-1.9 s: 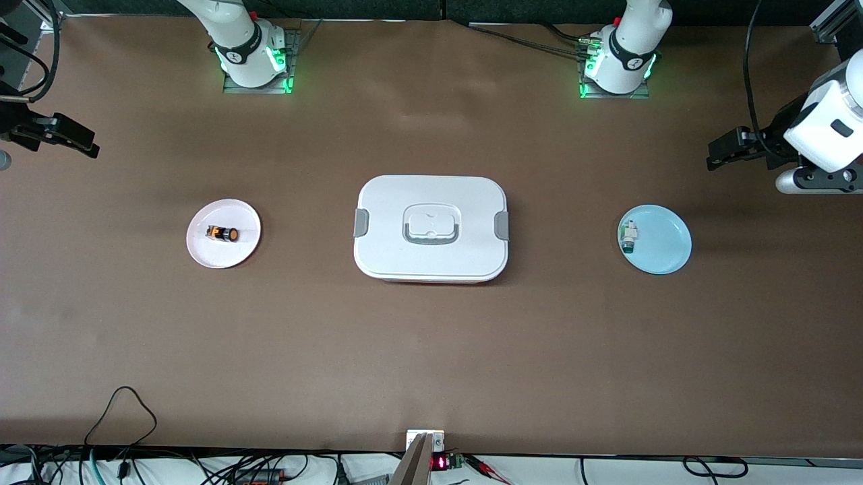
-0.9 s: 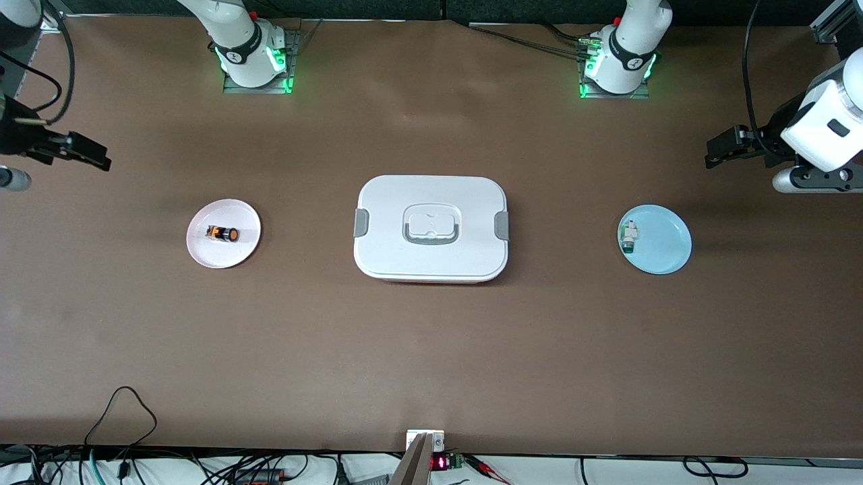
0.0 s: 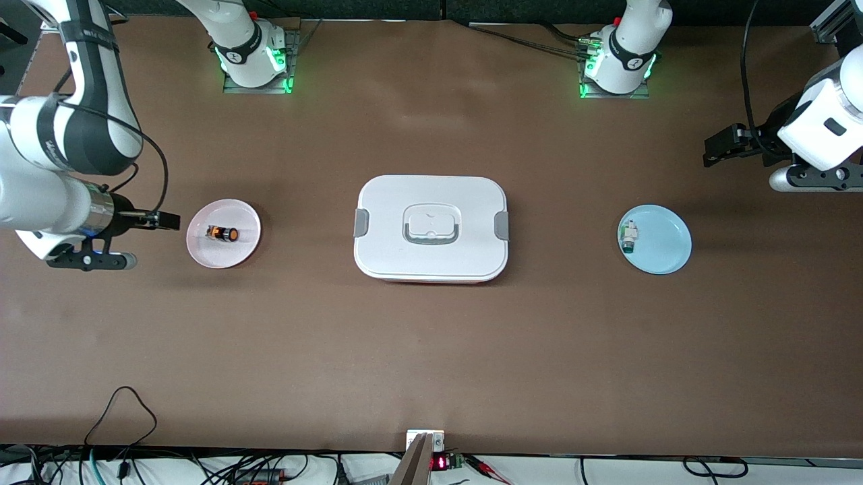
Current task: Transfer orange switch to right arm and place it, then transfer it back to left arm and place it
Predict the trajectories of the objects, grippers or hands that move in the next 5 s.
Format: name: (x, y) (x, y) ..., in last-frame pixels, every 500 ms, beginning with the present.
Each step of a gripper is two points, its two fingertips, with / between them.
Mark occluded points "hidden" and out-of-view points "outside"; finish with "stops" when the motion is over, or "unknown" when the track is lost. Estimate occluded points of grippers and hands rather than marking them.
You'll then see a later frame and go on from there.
orange and black switch: (222, 233) (222, 233) (222, 233) (222, 233) (222, 233) (222, 233) (222, 233) (222, 233) (220, 234) (208, 239) (193, 241)
robot's left gripper: (706, 162)/(760, 162) (706, 162)/(761, 162) (706, 162)/(761, 162) (706, 162)/(760, 162) (704, 164)/(758, 164) (704, 169)/(759, 170) (704, 160)/(759, 160) (683, 155)/(738, 158) stops
robot's right gripper: (132, 223)/(175, 225) (159, 228)/(198, 232) (177, 227)/(213, 231) (191, 228)/(225, 233) (200, 229)/(232, 234) (201, 228)/(233, 233) (207, 227)/(238, 233) (211, 230)/(236, 233) (209, 239)/(234, 237) (191, 247)/(218, 241) (179, 252)/(208, 242)

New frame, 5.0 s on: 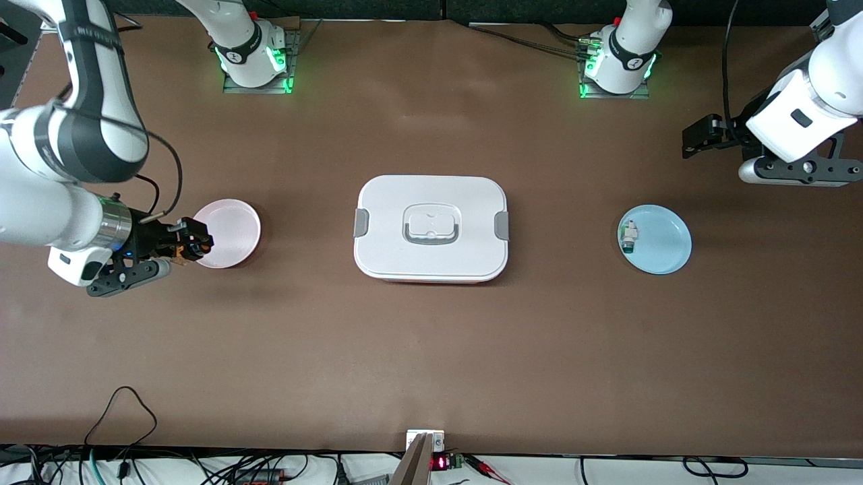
orange and black switch: (193, 241) (206, 241) (218, 240) (232, 239) (283, 224) (333, 208) (381, 198) (417, 193) (442, 189) (452, 189) (459, 190)
robot's left gripper: (685, 153)/(740, 156) (684, 154)/(739, 156) (684, 154)/(739, 156) (685, 149)/(740, 151) (667, 142)/(723, 144) (624, 121)/(677, 130) (564, 92)/(606, 112) (513, 138)/(534, 151) (506, 204)/(512, 198) (474, 212)/(481, 202) (453, 213)/(461, 203)
robot's right gripper: (178, 252)/(208, 242) (182, 252)/(214, 235) (205, 248)/(235, 225) (221, 254)/(247, 224) (260, 260)/(277, 220) (324, 236)/(331, 192) (397, 222)/(396, 178) (428, 213)/(426, 167) (452, 215)/(453, 170) (457, 216)/(458, 171) (468, 214)/(470, 169)

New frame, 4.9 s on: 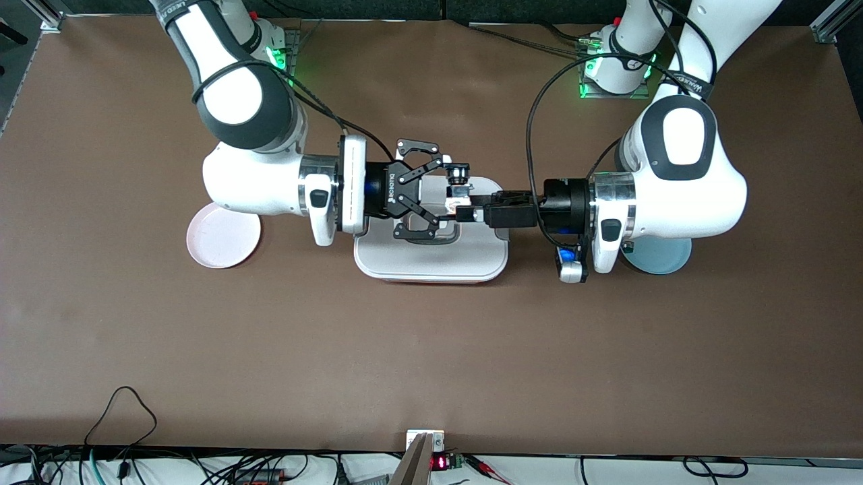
orange and black switch: (458, 190) (460, 191) (468, 190) (471, 193) (474, 197) (497, 178) (574, 168) hidden hidden hidden hidden
robot's left gripper: (456, 213)/(465, 203) (449, 212)/(455, 204) (453, 205)/(457, 201) (455, 204)/(458, 201) (459, 207)/(462, 204) (479, 183)/(488, 188) (567, 167)/(574, 179) (636, 186)/(638, 202) (662, 221)/(663, 235) (664, 229)/(665, 242) (658, 236)/(659, 248)
robot's right gripper: (466, 215)/(468, 170) (468, 216)/(471, 172) (474, 216)/(478, 171) (476, 215)/(480, 170) (461, 231)/(468, 172) (389, 267)/(403, 212) (320, 288)/(338, 243) (264, 255)/(289, 221) (228, 224)/(262, 208) (174, 179)/(221, 173) (91, 182)/(146, 185)

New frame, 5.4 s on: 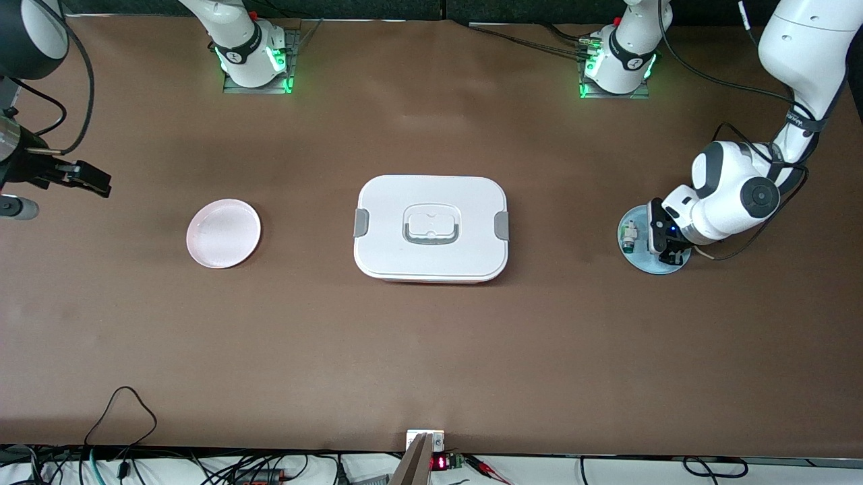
robot's left gripper: (653, 241)/(653, 253) (652, 242)/(653, 254) (652, 234)/(655, 259) (659, 232)/(664, 266) (684, 226)/(698, 262) (697, 214)/(729, 245) (720, 196)/(770, 213) (732, 185)/(787, 194) (711, 169)/(765, 174) (713, 164)/(768, 172) (722, 158)/(781, 166)
robot's right gripper: (50, 184)/(106, 192) (49, 189)/(100, 196) (57, 175)/(108, 182) (50, 166)/(102, 173) (54, 164)/(105, 170) (50, 160)/(102, 166) (50, 157)/(102, 162) (45, 155)/(98, 159) stops

